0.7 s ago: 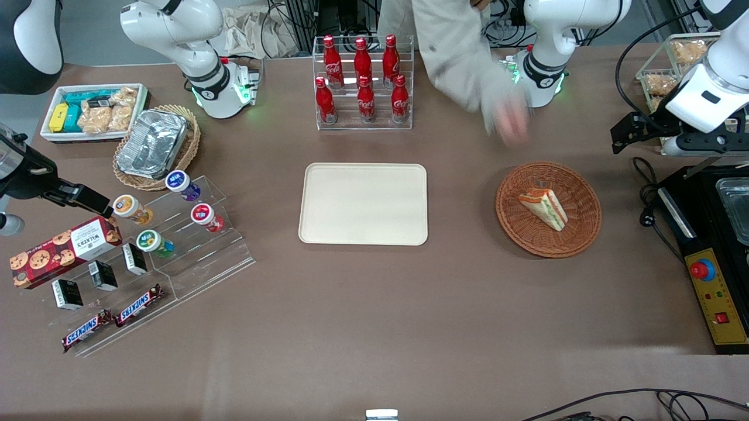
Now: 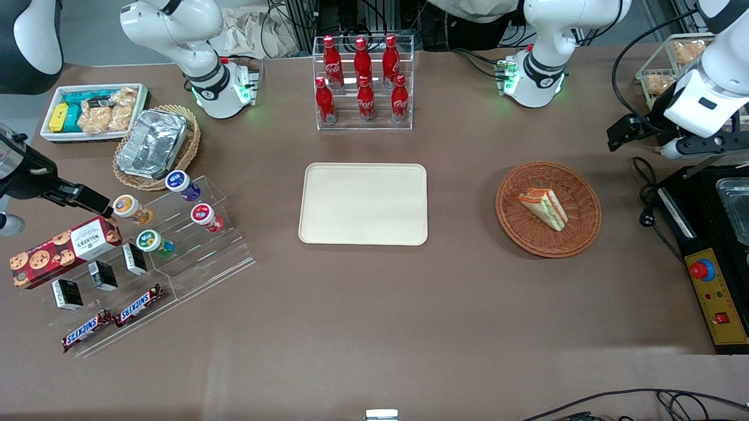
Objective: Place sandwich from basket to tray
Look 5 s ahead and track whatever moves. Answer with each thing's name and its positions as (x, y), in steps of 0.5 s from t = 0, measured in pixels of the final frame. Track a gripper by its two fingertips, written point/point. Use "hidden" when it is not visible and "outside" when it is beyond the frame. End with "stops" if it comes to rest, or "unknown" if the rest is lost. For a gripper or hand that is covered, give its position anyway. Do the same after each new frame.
wrapped triangular sandwich: (544, 208) (544, 208) (544, 208) (544, 208) (544, 208) (544, 208) (545, 208) (552, 205) (576, 193) (593, 181) (552, 179)
gripper: (611, 148)/(654, 143) (592, 164)/(625, 149) (570, 182)/(594, 160) (551, 199)/(570, 178) (539, 206)/(558, 185) (539, 209)/(557, 188) (540, 208)/(553, 191) (550, 200)/(553, 196) (579, 189)/(582, 185) (596, 172)/(600, 169) (551, 162)/(555, 160)

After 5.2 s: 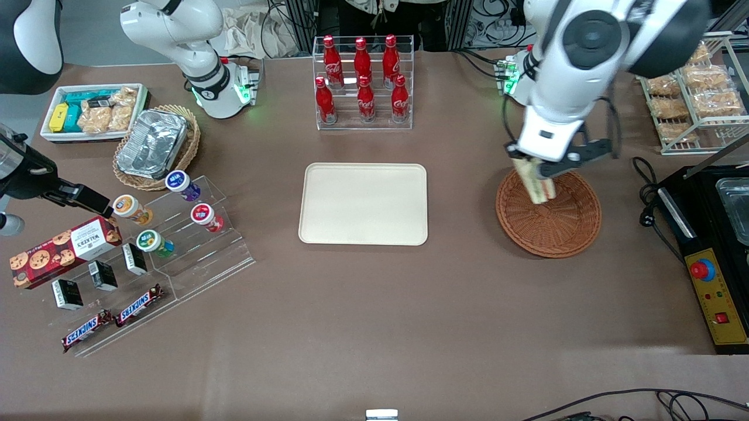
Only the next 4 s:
wrapped triangular sandwich: (535, 179) (489, 188) (444, 198) (409, 208) stops
gripper: (529, 158)/(533, 156) (464, 161)/(469, 160) (424, 176)/(428, 176) (406, 191)/(410, 191) (398, 193)/(402, 194) (398, 198)/(411, 200) (426, 199)/(460, 201) (506, 195)/(548, 196) (579, 184)/(626, 179)

